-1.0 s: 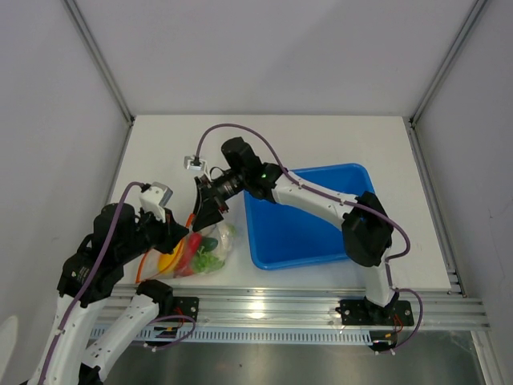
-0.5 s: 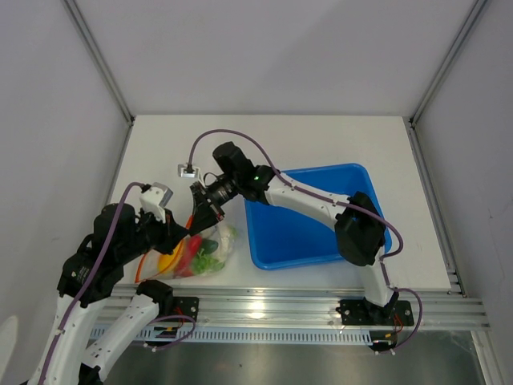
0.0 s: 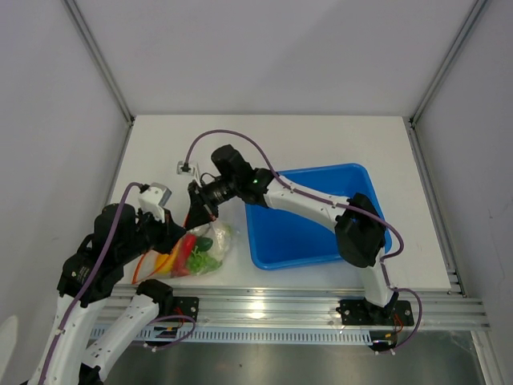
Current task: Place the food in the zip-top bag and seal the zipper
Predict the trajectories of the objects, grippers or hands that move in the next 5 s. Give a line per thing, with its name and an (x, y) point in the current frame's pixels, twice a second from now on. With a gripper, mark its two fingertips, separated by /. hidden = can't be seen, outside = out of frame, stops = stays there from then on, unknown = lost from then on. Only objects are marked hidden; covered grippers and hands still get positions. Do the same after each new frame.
robot's right gripper: (185, 227)/(185, 227) (192, 207)/(192, 206) (194, 217)/(193, 210) (190, 226)/(189, 223) (190, 229)/(188, 223) (190, 228)/(189, 226) (188, 226)/(188, 226) (190, 215)/(190, 215) (205, 191)/(205, 191) (198, 222)/(197, 217) (191, 226)/(191, 224)

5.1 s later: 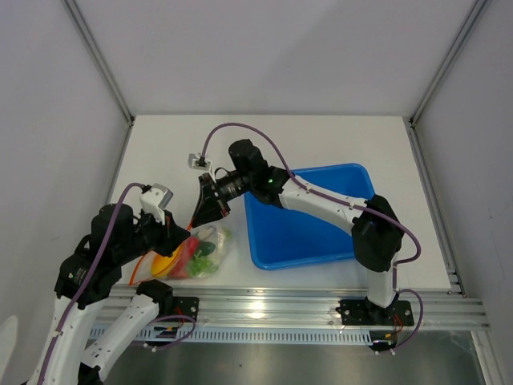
clear zip-top bag of vegetables with orange zipper: (184, 252) (184, 252) (184, 252) (184, 251) (182, 250) (187, 248) (198, 241) (204, 230) (207, 224) (205, 208) (197, 184)
robot's left gripper: (188, 231)/(189, 232) (188, 231)/(189, 232) (188, 231)/(189, 232) (187, 231)/(188, 231) (183, 227)/(184, 227) (185, 228)/(185, 228) (184, 232)/(185, 232) (180, 238)/(181, 238) (177, 244)/(178, 245) (160, 233)/(187, 234) (137, 232)/(165, 233)
robot's right gripper: (191, 226)/(191, 224) (188, 226)/(187, 225) (188, 229)/(188, 227) (187, 228)/(187, 228) (187, 217)/(187, 217) (203, 198)/(203, 198) (212, 188)/(212, 188) (223, 178)/(223, 178) (225, 177)/(225, 177) (218, 165)/(218, 165) (203, 147)/(203, 147)

